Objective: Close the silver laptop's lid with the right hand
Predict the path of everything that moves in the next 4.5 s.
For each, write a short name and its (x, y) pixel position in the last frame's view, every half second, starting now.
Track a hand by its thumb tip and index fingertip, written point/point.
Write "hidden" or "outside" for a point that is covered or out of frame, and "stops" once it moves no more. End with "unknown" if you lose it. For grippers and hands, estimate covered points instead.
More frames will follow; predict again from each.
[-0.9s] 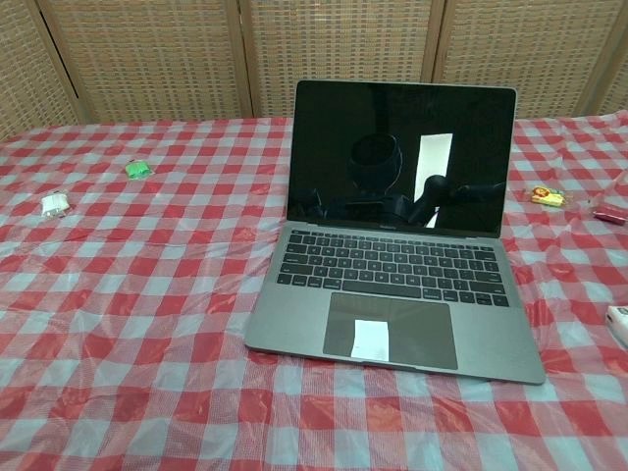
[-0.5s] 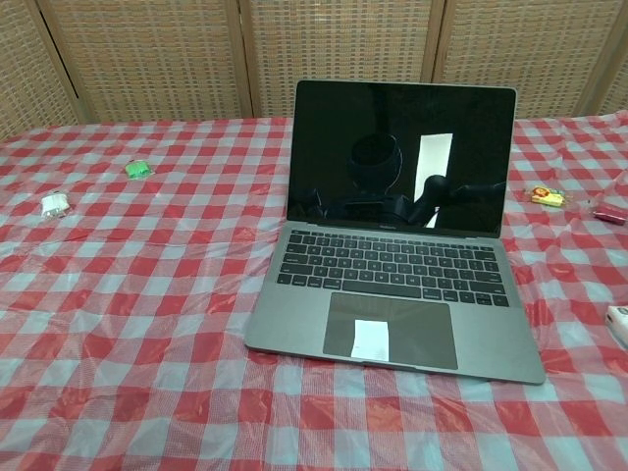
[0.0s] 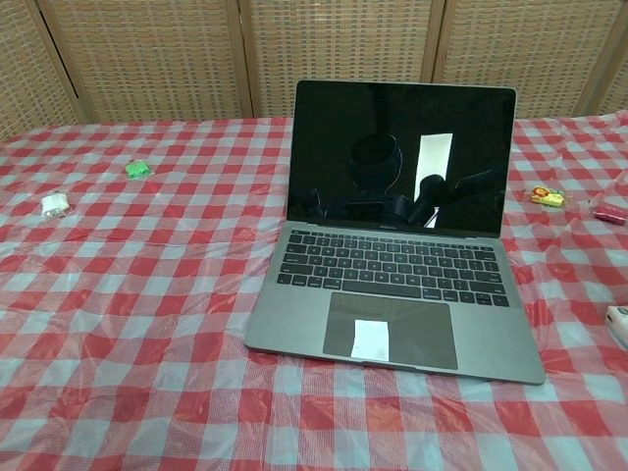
silver laptop: (395, 235) (395, 235) (395, 235) (395, 232) (389, 235) (386, 266) (378, 296) (370, 318) (366, 331) (365, 333)
right robot hand: outside (523, 20)/(481, 18) (495, 61)/(469, 59) (473, 77)/(454, 77) (464, 62)/(436, 78) (454, 102)/(423, 125) (451, 154)/(418, 190) (460, 232)/(429, 268) (477, 301)/(450, 333) (493, 331)/(468, 359)

